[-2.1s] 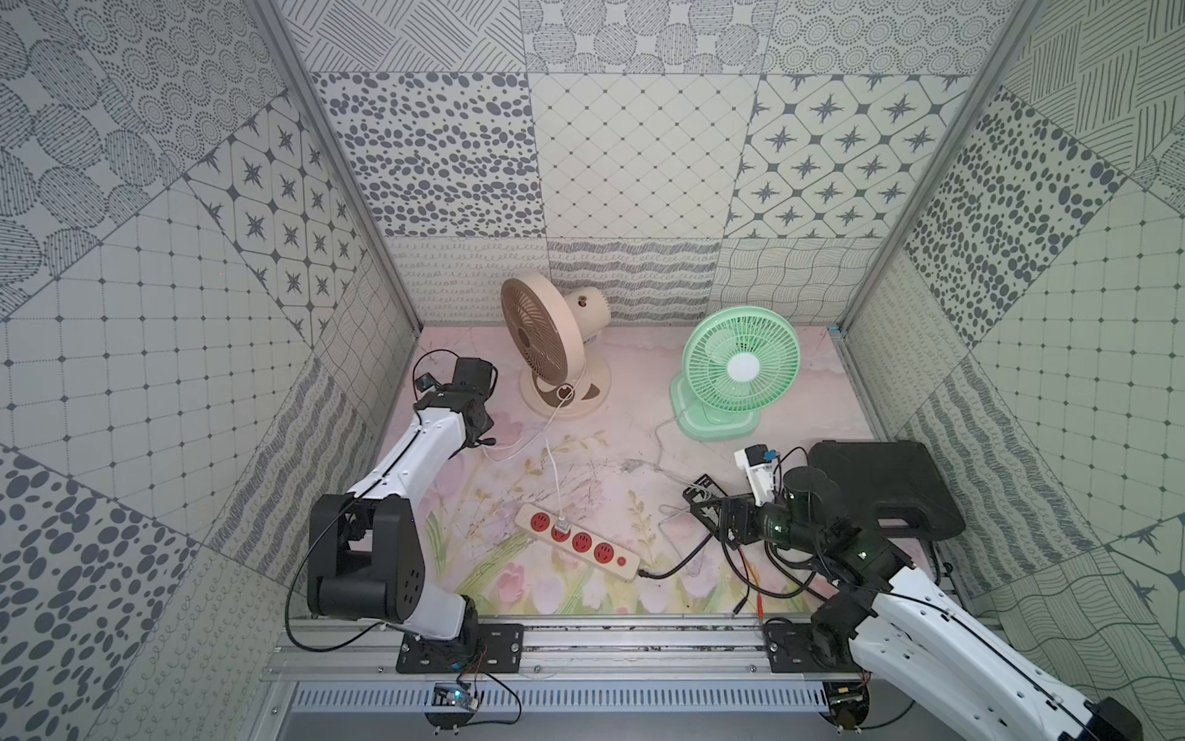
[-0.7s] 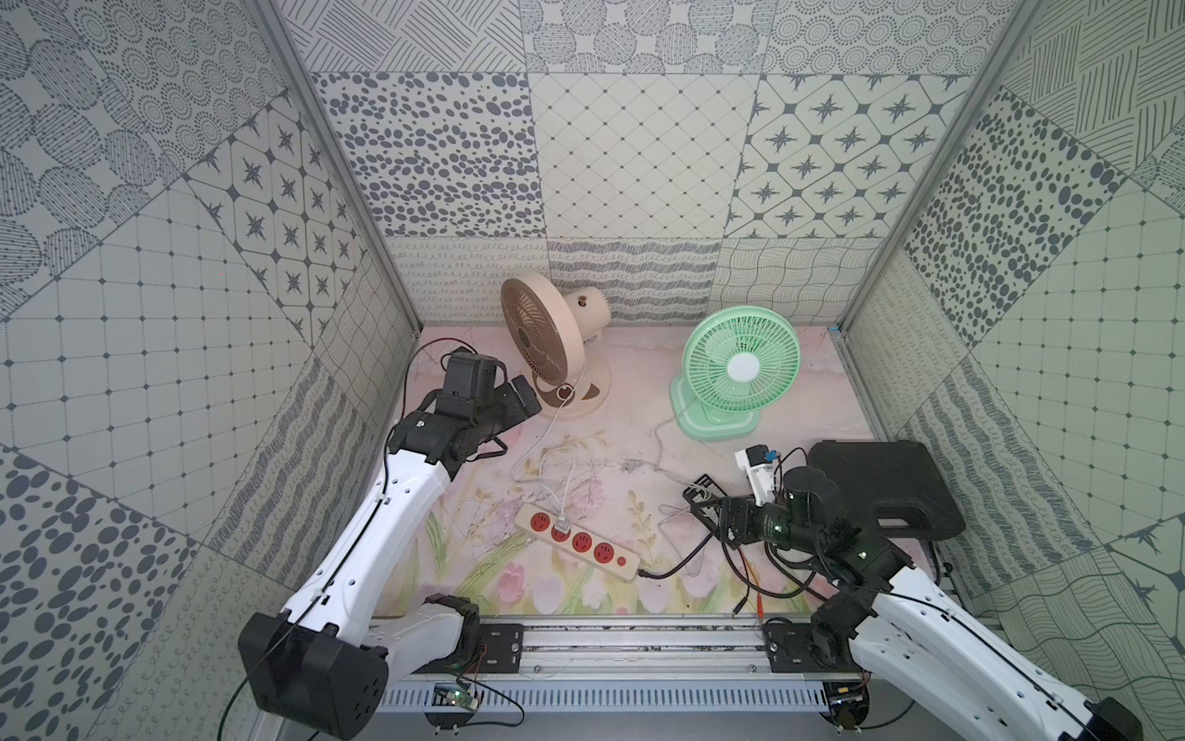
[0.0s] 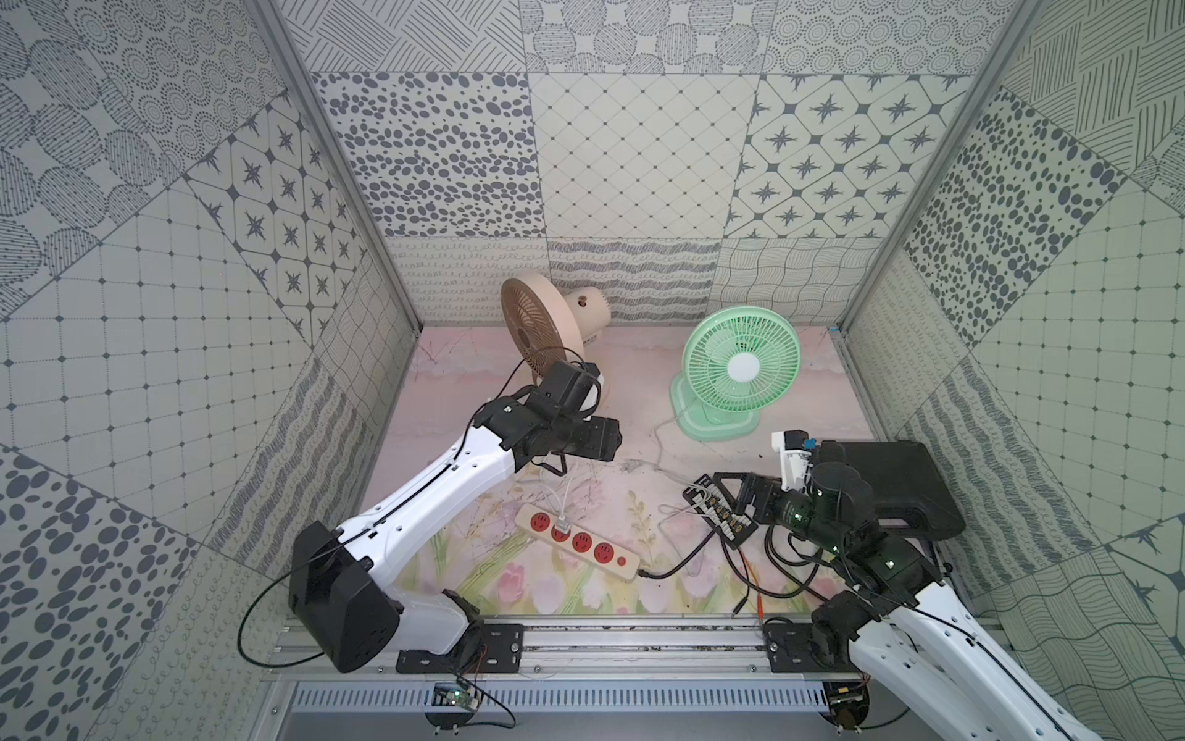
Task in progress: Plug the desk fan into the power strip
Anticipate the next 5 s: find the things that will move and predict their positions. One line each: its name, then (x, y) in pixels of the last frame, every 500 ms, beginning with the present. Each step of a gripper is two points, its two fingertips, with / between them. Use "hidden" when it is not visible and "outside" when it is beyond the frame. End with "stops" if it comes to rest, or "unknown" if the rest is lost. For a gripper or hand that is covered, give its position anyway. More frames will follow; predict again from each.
robot's left gripper: (584, 435)/(621, 441) (617, 450)/(634, 456) (619, 465)/(629, 469) (621, 466)/(630, 470) (626, 468)/(634, 472) (629, 472)/(631, 472) (613, 448)/(614, 449) (594, 391)/(597, 392) (600, 422)/(603, 423) (624, 449)/(626, 451) (646, 470)/(648, 472)
robot's right gripper: (715, 476)/(746, 480) (715, 486)/(745, 486) (714, 492)/(743, 492) (714, 493)/(743, 493) (714, 496)/(742, 496) (713, 496)/(742, 497) (713, 497)/(742, 498) (707, 500)/(733, 500) (692, 474)/(710, 475) (672, 437)/(684, 440) (663, 442)/(670, 448)

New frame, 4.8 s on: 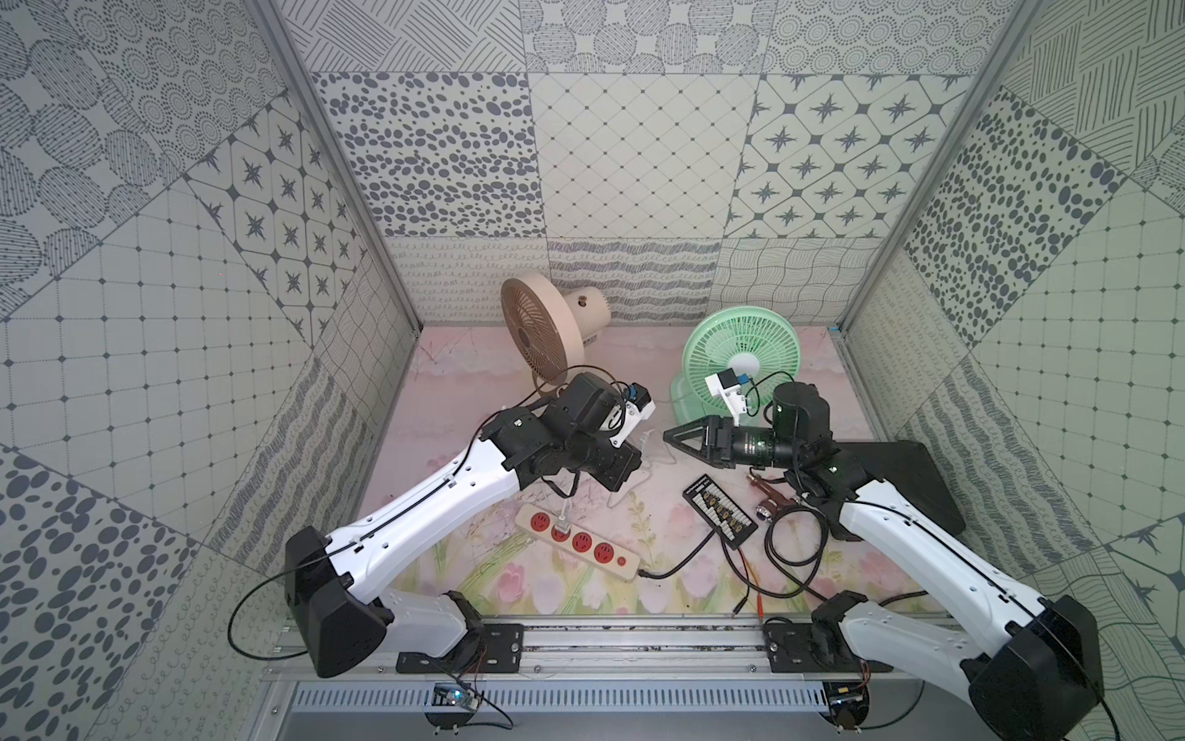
white fan plug: (643, 458) (665, 469) (665, 469) (666, 469) (666, 469) (665, 469) (663, 480) (645, 493) (631, 504) stops
robot's left gripper: (638, 464)/(640, 465) (653, 480)/(655, 481) (652, 487)/(654, 488) (653, 487)/(655, 489) (652, 489)/(654, 491) (640, 472)/(663, 500) (582, 463)/(628, 491) (513, 495)/(563, 496) (499, 524)/(530, 514) (504, 545)/(529, 528) (532, 537)/(549, 521)
robot's right gripper: (665, 436)/(672, 442) (659, 464)/(667, 471) (658, 465)/(664, 471) (656, 470)/(662, 473) (655, 469)/(658, 470) (657, 469)/(660, 470) (664, 479)/(668, 476) (648, 496)/(653, 491) (625, 514)/(629, 507) stops

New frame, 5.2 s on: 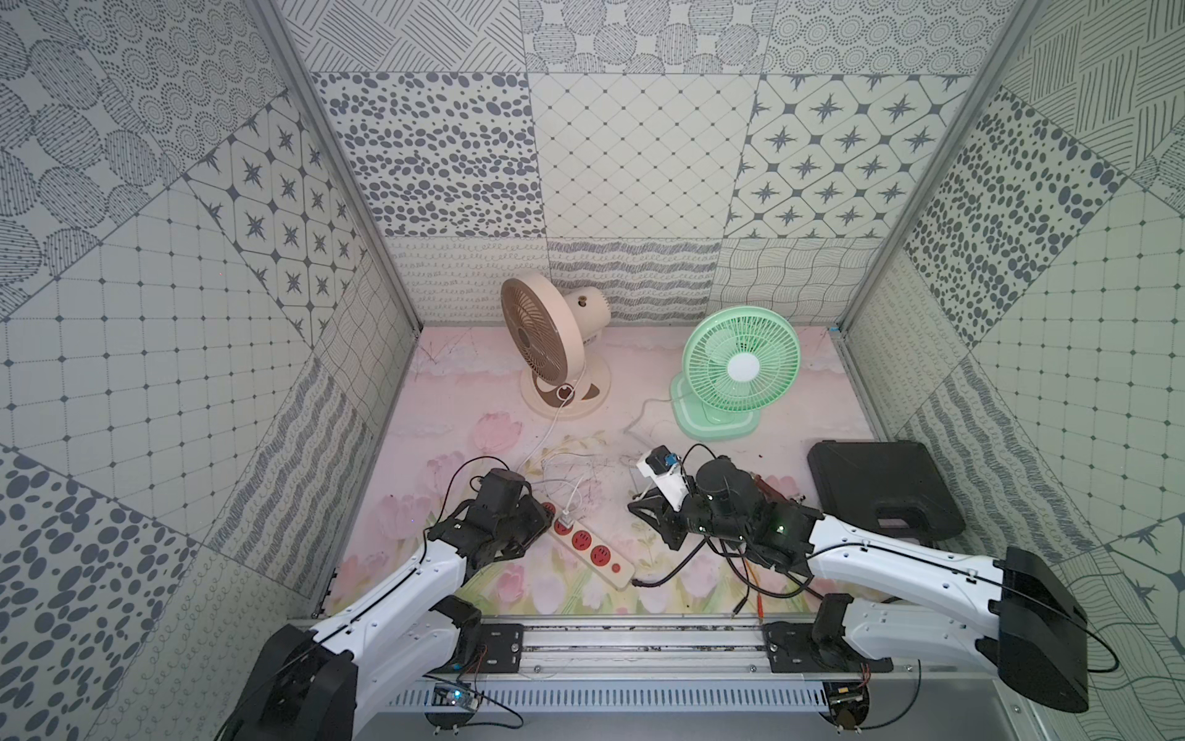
white fan plug: (631, 504) (644, 496) (657, 489) (655, 487) (628, 493) (609, 499) (600, 506) (595, 510) stops
robot's left gripper: (540, 526)/(552, 514) (554, 496)/(565, 486) (548, 456)/(562, 444) (528, 466)/(555, 443) (519, 488)/(550, 462) (516, 488)/(548, 467) (517, 484)/(551, 465) stops
robot's right gripper: (629, 508)/(633, 501) (643, 499)/(648, 493) (658, 488)/(664, 484) (655, 489)/(660, 485) (626, 498)/(631, 494) (606, 496)/(612, 492) (599, 508)/(605, 503) (590, 508)/(596, 503) stops

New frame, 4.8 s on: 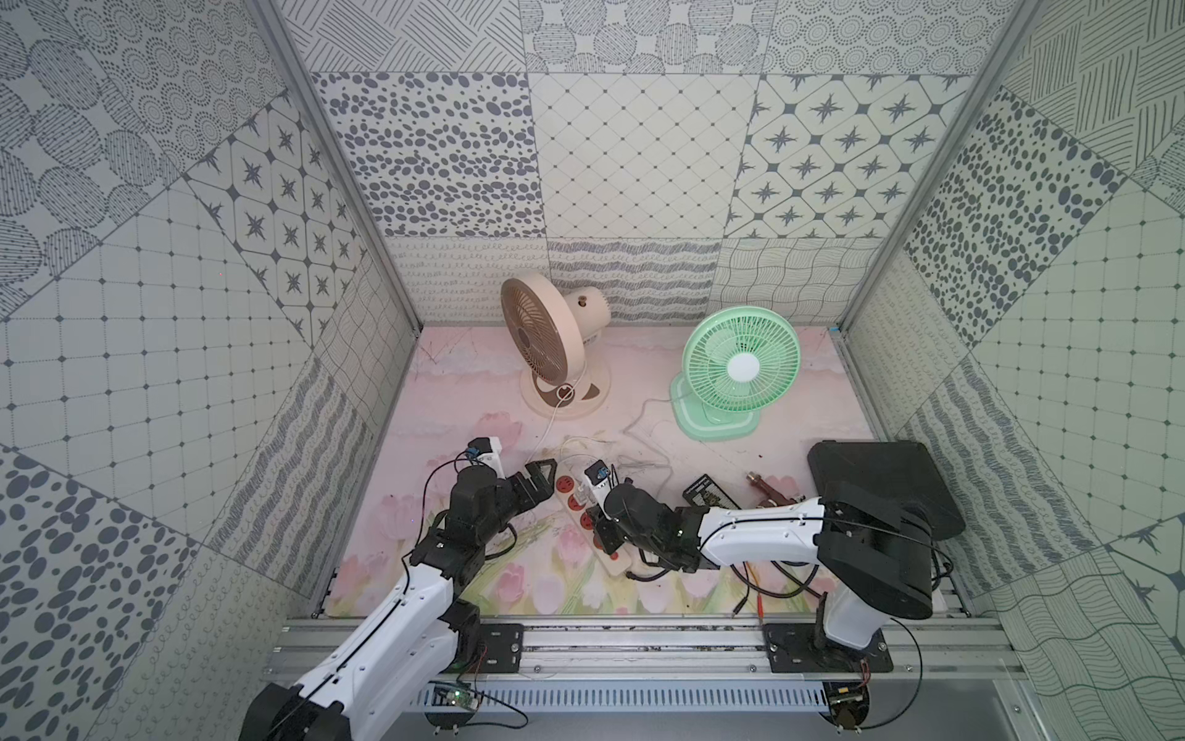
robot's left gripper: (521, 479)/(554, 463) (521, 479)/(554, 463) (519, 479)/(553, 462) (519, 478)/(553, 461) (519, 477)/(552, 461) (519, 477)/(552, 460) (519, 477)/(552, 461) (519, 477)/(552, 461) (520, 475)/(552, 458) (532, 471)/(561, 455) (560, 492)/(590, 480)
robot's right gripper: (587, 514)/(593, 508) (587, 516)/(593, 510) (587, 518)/(593, 512) (586, 520)/(593, 514) (588, 522)/(594, 517) (587, 522)/(594, 518) (585, 522)/(594, 516) (584, 542)/(600, 529) (589, 571)/(619, 542) (605, 555)/(642, 521) (634, 532)/(672, 500)

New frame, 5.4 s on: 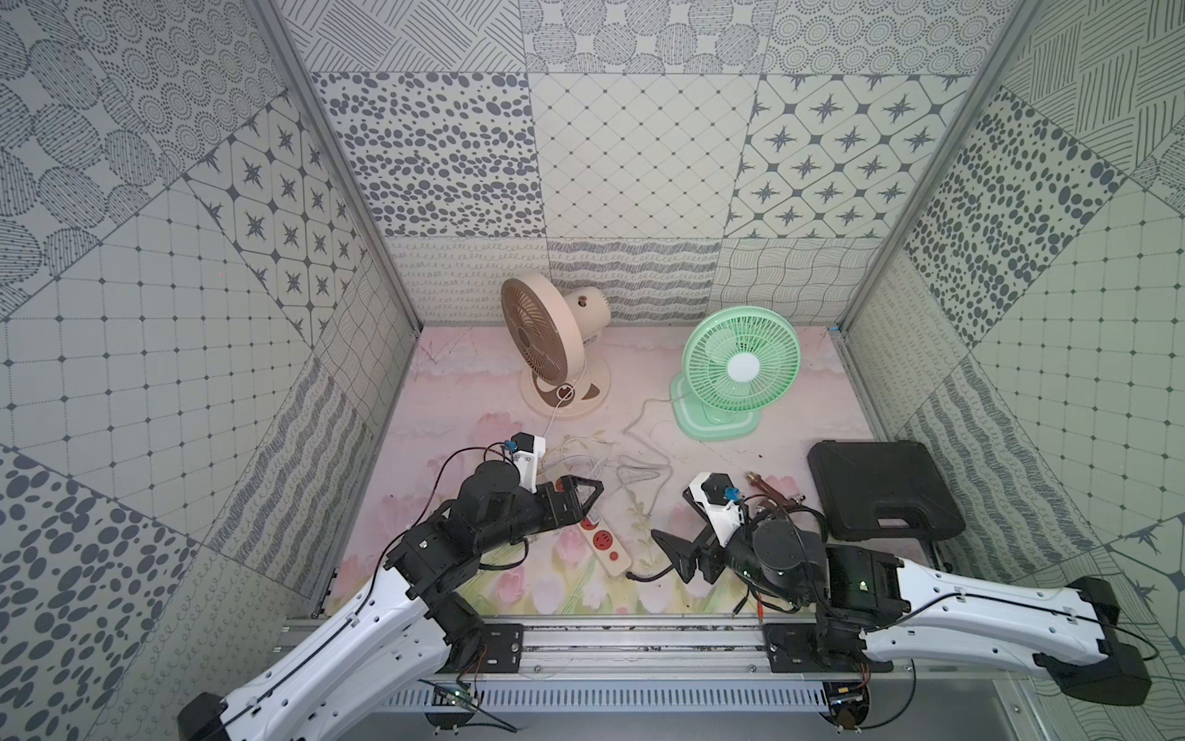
robot's left gripper: (567, 495)/(601, 486) (550, 464)/(591, 458) (502, 449)/(550, 441) (466, 469)/(514, 455) (459, 487)/(506, 472) (466, 461)/(511, 450) (472, 444)/(516, 436) (485, 440)/(529, 437) stops
robot's right gripper: (652, 532)/(689, 492) (669, 482)/(710, 454) (728, 431)/(772, 421) (776, 431)/(821, 434) (783, 446)/(828, 455) (784, 439)/(827, 452) (781, 424)/(825, 434) (760, 415)/(804, 418) stops

